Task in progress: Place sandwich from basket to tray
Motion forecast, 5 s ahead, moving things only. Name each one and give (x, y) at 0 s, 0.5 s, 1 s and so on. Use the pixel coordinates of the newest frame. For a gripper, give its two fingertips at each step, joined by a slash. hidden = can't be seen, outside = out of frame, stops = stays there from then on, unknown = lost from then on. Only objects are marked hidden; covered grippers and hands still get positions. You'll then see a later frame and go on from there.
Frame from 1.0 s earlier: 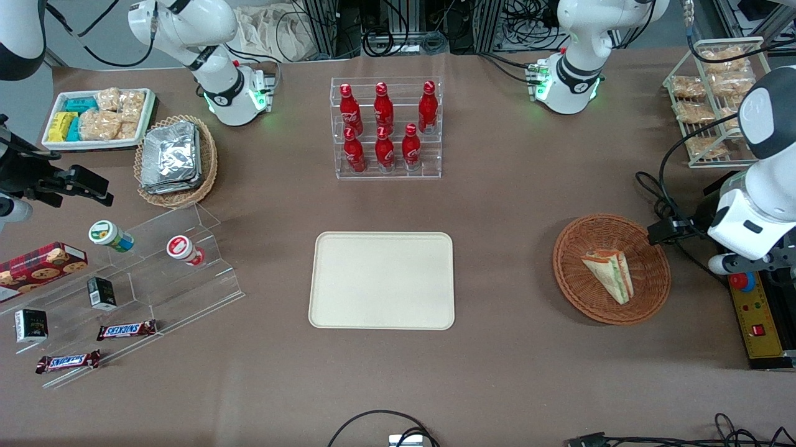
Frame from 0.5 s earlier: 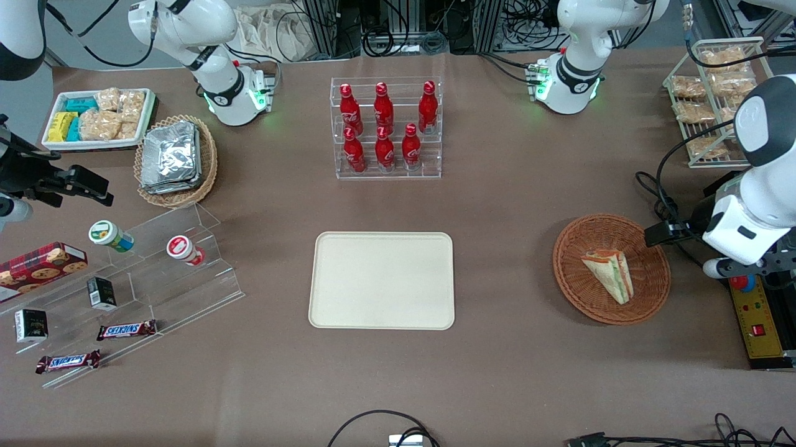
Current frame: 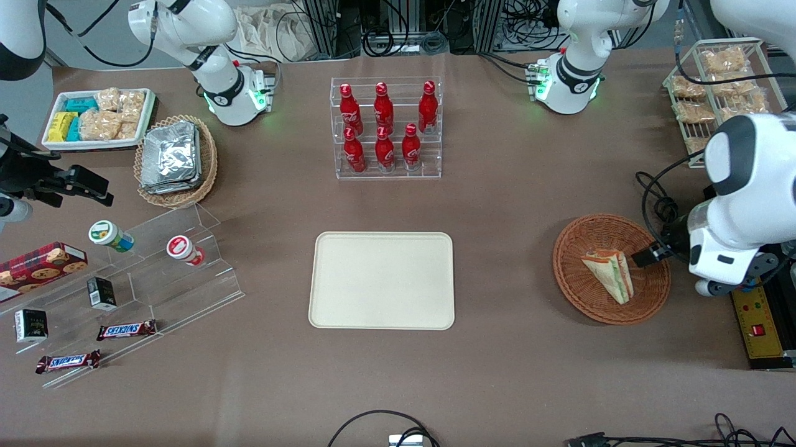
triangular sandwich: (611, 274) (611, 274) (611, 274) (611, 274) (612, 275) (609, 276) (549, 274) (494, 278) (443, 286) (430, 287) (430, 287)
gripper: (636, 258)/(672, 239) (615, 269)/(639, 242) (604, 269)/(625, 244) (604, 274)/(623, 249) (602, 274)/(616, 257) (623, 269)/(631, 262) (588, 257)/(596, 253) (456, 261)/(464, 260) (431, 273)/(438, 273) (430, 275)/(436, 274) (418, 282)/(447, 278)

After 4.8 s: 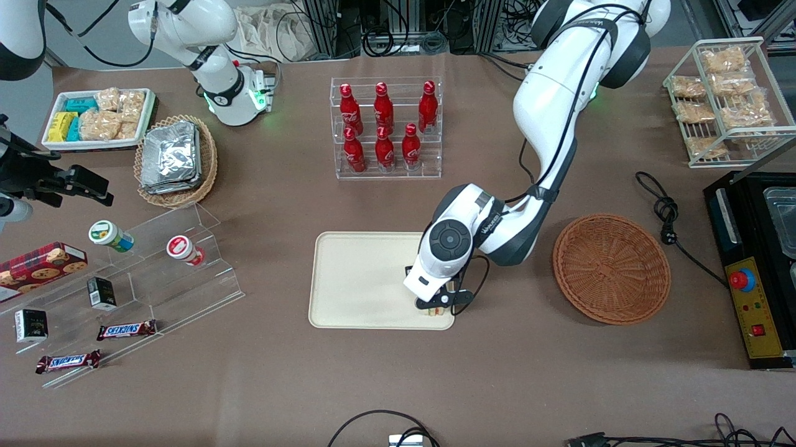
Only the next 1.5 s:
gripper: (425, 277)/(440, 275) (434, 278)/(471, 272) (504, 238)/(543, 236) (603, 227)/(647, 218)

